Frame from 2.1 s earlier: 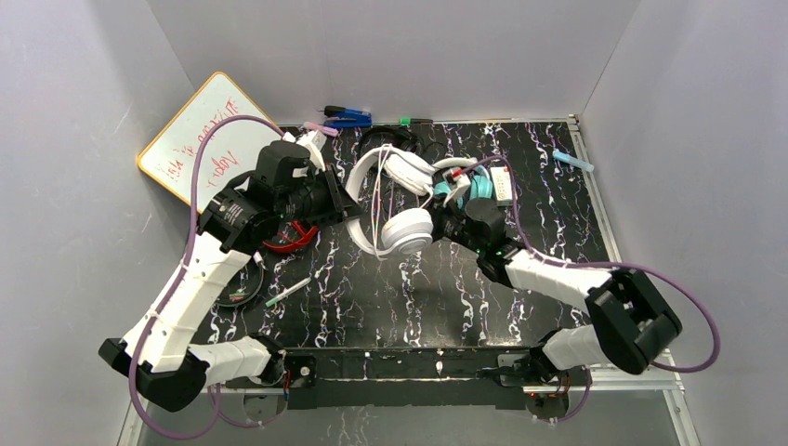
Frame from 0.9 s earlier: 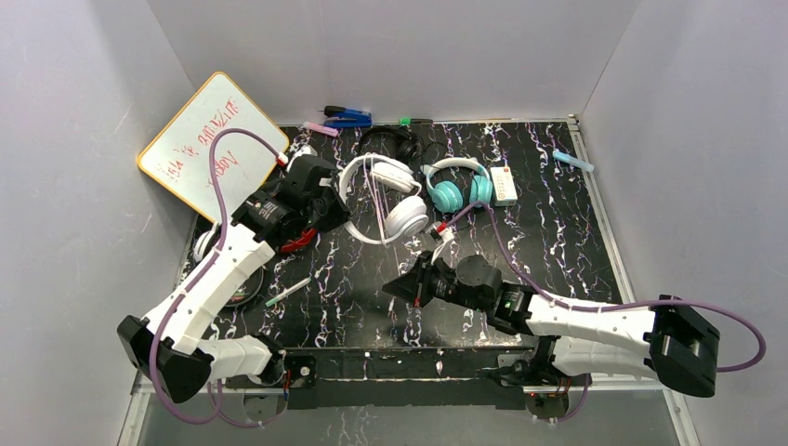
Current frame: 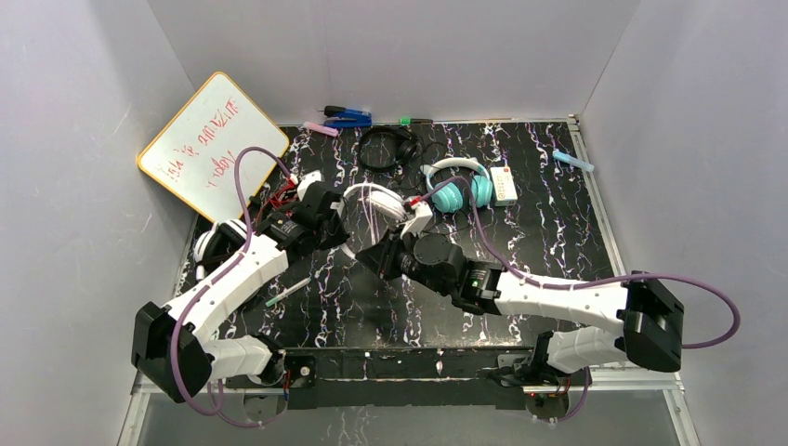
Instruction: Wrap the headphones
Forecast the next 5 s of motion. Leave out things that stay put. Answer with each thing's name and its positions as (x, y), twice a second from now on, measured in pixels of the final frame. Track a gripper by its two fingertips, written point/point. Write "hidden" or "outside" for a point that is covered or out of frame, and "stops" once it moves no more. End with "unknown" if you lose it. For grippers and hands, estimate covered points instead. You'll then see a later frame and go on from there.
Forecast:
robot's left gripper: (338, 236)/(342, 235) (342, 244)/(346, 243) (344, 251)/(348, 250) (343, 245)/(347, 245) (342, 245)/(346, 244) (345, 234)/(350, 233) stops
robot's right gripper: (357, 253)/(360, 253) (360, 238)/(365, 238) (355, 238)/(366, 237) (391, 222)/(405, 216) (443, 234)/(459, 234) (410, 245)/(428, 242) (393, 231)/(405, 227) (390, 218)/(395, 217) (389, 219)/(398, 216) (395, 223)/(404, 221) (393, 233)/(403, 231)

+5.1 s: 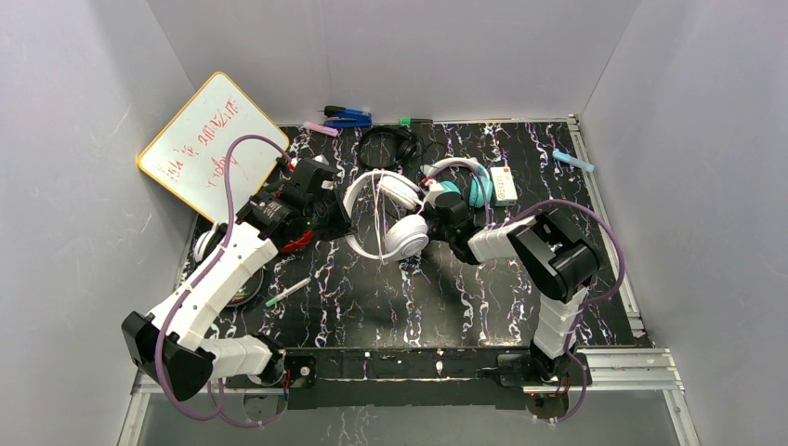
white headphones with cable: (385, 217) (384, 211) (378, 196) (377, 200) (376, 204) (371, 216) (372, 230) (373, 244) (374, 254) stops
robot's left gripper: (351, 232)/(355, 231) (349, 229)/(353, 227) (346, 222)/(349, 219) (344, 229)/(347, 227) (348, 228)/(351, 226) (347, 241)/(350, 239) (345, 258)/(348, 257) (343, 266)/(347, 265) (342, 271)/(346, 269) stops
robot's right gripper: (391, 233)/(400, 231) (393, 233)/(393, 233) (386, 271)/(386, 271) (382, 274)/(382, 274) (365, 248)/(365, 248) (365, 241)/(366, 241) (367, 241)/(369, 243) (363, 248)/(374, 254) (363, 255)/(371, 258) (375, 255)/(375, 255) (377, 253)/(377, 253)

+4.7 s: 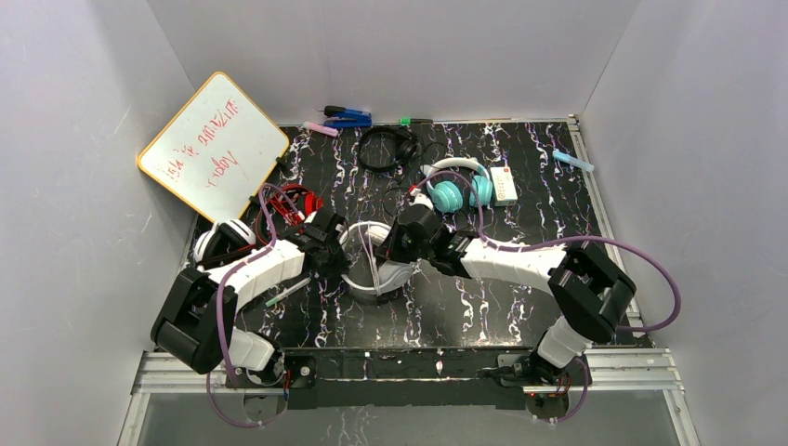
white headphones with cable: (376, 259) (376, 260) (377, 256) (368, 264) (354, 261) (369, 255) (392, 268) stops
red headphones: (287, 212) (287, 212) (287, 212) (287, 212) (292, 212) (290, 212) (291, 213) (286, 212) (289, 213) (293, 213) (294, 196)
robot's left gripper: (342, 273)/(345, 272) (341, 275)/(345, 274) (343, 271)/(347, 270) (332, 274)/(336, 273) (316, 274)/(320, 273) (333, 266)/(337, 265) (349, 274)/(370, 272) (310, 240)/(349, 241) (274, 260)/(312, 250) (279, 265)/(307, 255) (297, 221)/(310, 219)
robot's right gripper: (378, 250)/(378, 250) (377, 254)/(377, 254) (382, 249)/(385, 249) (382, 238)/(389, 236) (401, 229)/(419, 226) (436, 226)/(457, 225) (442, 228)/(467, 226) (450, 225)/(485, 220) (466, 222)/(501, 220) (471, 228)/(506, 226) (469, 228)/(505, 226)

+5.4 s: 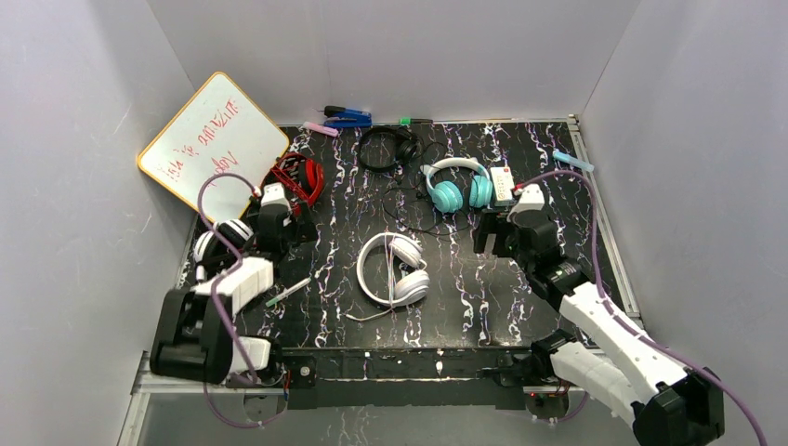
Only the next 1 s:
robot's right gripper: (475, 232)/(508, 232) (504, 219)/(536, 224) (505, 225)/(536, 227)

